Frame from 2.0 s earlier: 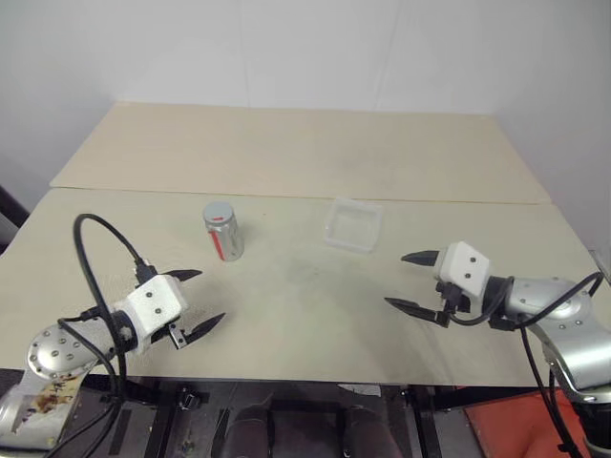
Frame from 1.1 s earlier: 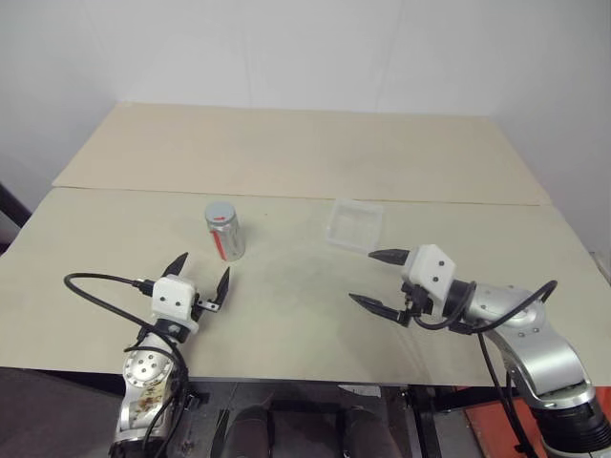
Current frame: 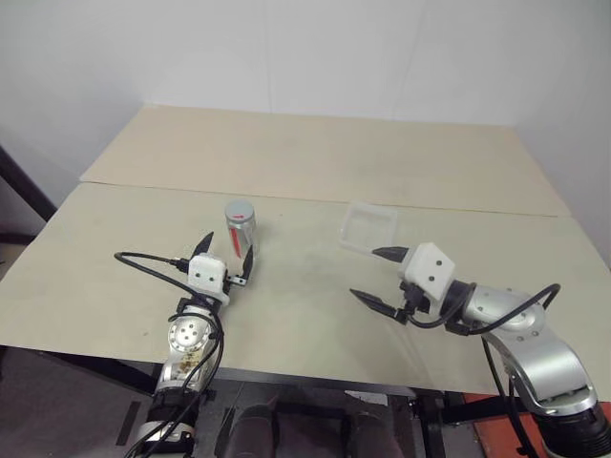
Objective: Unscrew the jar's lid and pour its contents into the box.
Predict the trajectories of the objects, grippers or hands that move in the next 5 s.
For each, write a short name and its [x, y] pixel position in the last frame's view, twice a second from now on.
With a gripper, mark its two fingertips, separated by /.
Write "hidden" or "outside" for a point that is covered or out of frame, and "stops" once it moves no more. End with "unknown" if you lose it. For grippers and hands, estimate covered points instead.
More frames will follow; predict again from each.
silver jar with red stripe: [243, 231] [231, 235] [227, 235] [228, 234] [238, 233] [278, 236] [302, 239] [302, 239] [301, 248] [305, 252] [307, 253]
grey lid with red mark: [240, 210] [227, 215] [224, 215] [224, 214] [236, 213] [277, 217] [301, 220] [302, 220] [302, 230] [306, 235] [309, 236]
left gripper: [213, 231]/[252, 244] [218, 227]/[258, 239] [214, 225]/[253, 236] [216, 228]/[250, 236] [227, 230]/[251, 237] [268, 235]/[289, 251] [292, 238]/[311, 260] [292, 238]/[312, 260] [291, 244]/[312, 262] [296, 247]/[320, 270] [298, 248]/[321, 271]
right gripper: [371, 251]/[349, 289] [371, 254]/[348, 292] [371, 254]/[349, 291] [370, 255]/[348, 293] [360, 250]/[337, 286] [327, 214]/[296, 247] [307, 195]/[274, 225] [303, 201]/[278, 226] [297, 211]/[280, 240] [289, 219]/[295, 256] [288, 211]/[301, 258]

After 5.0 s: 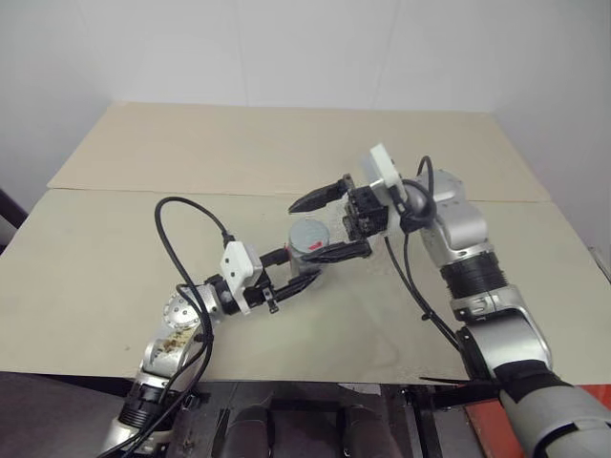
silver jar with red stripe: [307, 253] [301, 243] [290, 232] [284, 225] [284, 226] [282, 234] [298, 255] [303, 260] [305, 257] stops
grey lid with red mark: [309, 236] [304, 226] [290, 214] [283, 207] [284, 208] [282, 217] [295, 239] [301, 244] [304, 242] [305, 241] [305, 237]
left gripper: [298, 248]/[321, 271] [291, 240]/[312, 262] [280, 230]/[301, 252] [273, 224]/[295, 245] [275, 224]/[296, 246] [273, 236]/[293, 256] [288, 253]/[314, 275] [293, 257]/[319, 278] [295, 254]/[319, 275] [295, 253]/[319, 274] [292, 250]/[315, 271]
right gripper: [288, 211]/[301, 258] [298, 198]/[291, 241] [300, 189]/[271, 222] [297, 186]/[257, 213] [290, 193]/[262, 212] [284, 199]/[260, 224] [283, 222]/[284, 258] [291, 224]/[300, 267] [306, 213]/[312, 263] [319, 202]/[318, 259] [297, 198]/[276, 245]

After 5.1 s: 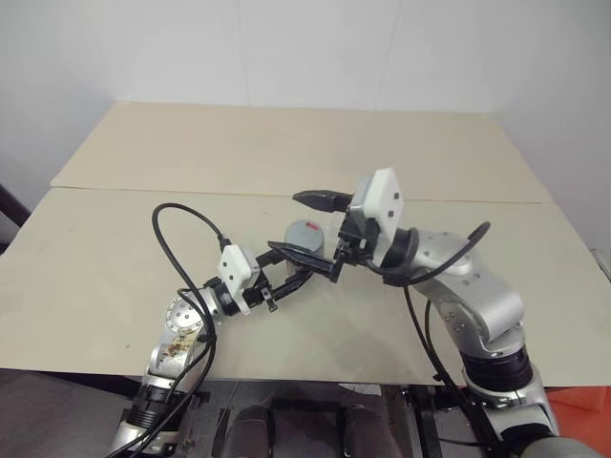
silver jar with red stripe: [305, 252] [305, 252] [300, 250] [292, 249] [292, 244] [296, 242] [297, 241] stops
grey lid with red mark: [305, 236] [305, 236] [301, 234] [293, 235] [293, 229] [296, 226] [297, 224] stops
left gripper: [291, 249]/[314, 270] [291, 249]/[314, 270] [287, 247]/[309, 268] [283, 247]/[305, 266] [283, 243]/[306, 261] [286, 242]/[307, 263] [286, 241]/[308, 260] [284, 238]/[308, 253] [283, 236]/[306, 255] stops
right gripper: [292, 197]/[267, 242] [298, 200]/[272, 242] [309, 206]/[284, 248] [322, 207]/[297, 246] [312, 201]/[286, 242] [293, 199]/[267, 238] [307, 200]/[281, 239] [331, 202]/[307, 240] [317, 199]/[290, 237] [304, 196]/[273, 233] [297, 201]/[275, 231]

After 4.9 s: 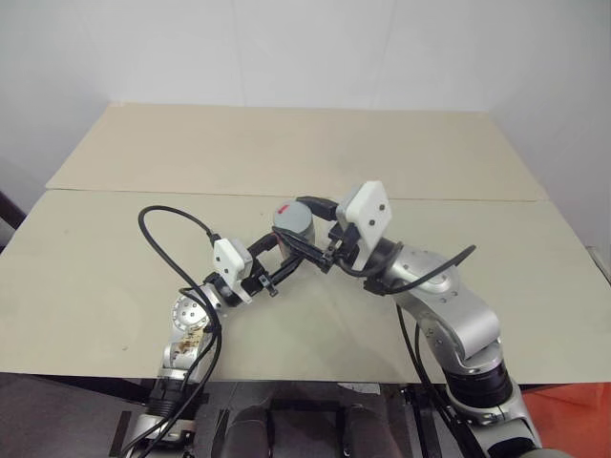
silver jar with red stripe: [295, 235] [304, 248] [315, 263] [317, 260] [318, 255] [319, 251] [320, 249] [320, 248] [314, 246] [308, 245] [293, 233]
grey lid with red mark: [293, 218] [304, 232] [319, 245] [320, 241] [321, 239] [320, 234] [321, 233] [321, 232] [342, 229] [363, 226] [402, 270]
left gripper: [283, 235]/[304, 256] [293, 246]/[316, 267] [302, 257]/[324, 283] [305, 254]/[327, 280] [305, 251]/[328, 277] [305, 249]/[329, 273] [306, 247]/[329, 271] [306, 247]/[330, 270] [301, 244]/[324, 267] [295, 241]/[317, 264] [283, 229]/[304, 247]
right gripper: [296, 198]/[272, 227] [299, 212]/[287, 247] [302, 228]/[316, 266] [299, 221]/[318, 270] [318, 220]/[327, 273] [321, 207]/[305, 258] [320, 208]/[304, 257] [319, 212]/[305, 249] [342, 211]/[324, 241] [364, 211]/[344, 234] [403, 260]/[383, 273]

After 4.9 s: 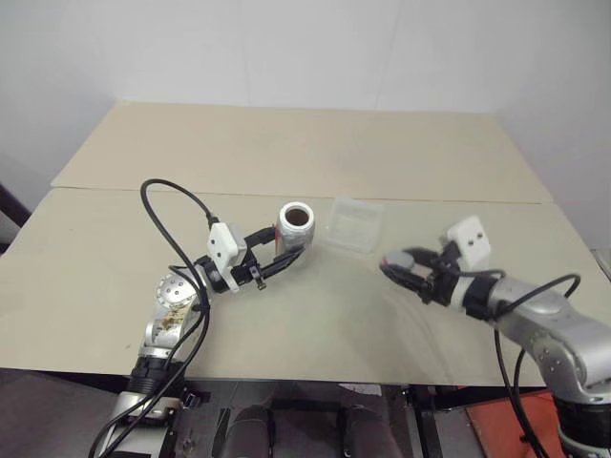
silver jar with red stripe: [294, 234] [293, 226] [307, 198] [329, 174] [345, 175] [339, 173] [339, 172] [349, 174] [358, 172] [322, 163] [288, 173]
grey lid with red mark: [398, 261] [413, 295] stops
left gripper: [284, 229]/[305, 248] [284, 222]/[303, 238] [299, 191]/[315, 206] [321, 161]/[333, 177] [340, 165]/[353, 169] [333, 160]/[343, 176] [332, 164]/[344, 181] [344, 165]/[358, 173] [355, 163]/[368, 163] [315, 161]/[333, 166] [278, 176]/[299, 181]
right gripper: [399, 252]/[379, 265] [419, 274]/[393, 286] [427, 227]/[386, 241] [416, 226]/[375, 241] [416, 234]/[374, 248] [416, 242]/[374, 255] [414, 245]/[372, 258] [412, 248]/[372, 259] [413, 254]/[373, 263] [412, 250]/[371, 261] [406, 247]/[366, 260]

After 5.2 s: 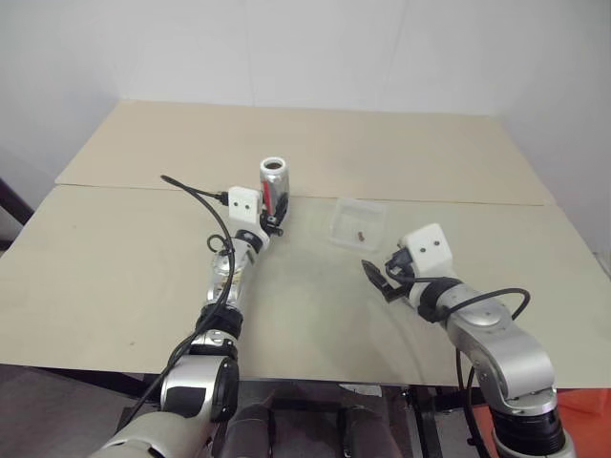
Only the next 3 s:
silver jar with red stripe: [275, 188] [274, 206] [272, 210] stops
left gripper: [265, 191]/[287, 194] [262, 208]/[290, 213] [254, 217]/[292, 224] [240, 229]/[274, 244] [210, 240]/[240, 275] [202, 249]/[233, 286] [199, 254]/[229, 291]
right gripper: [401, 245]/[361, 260] [396, 247]/[357, 263] [395, 247]/[356, 264] [399, 248]/[364, 268] [434, 248]/[410, 285] [449, 251]/[432, 296] [452, 250]/[435, 295]

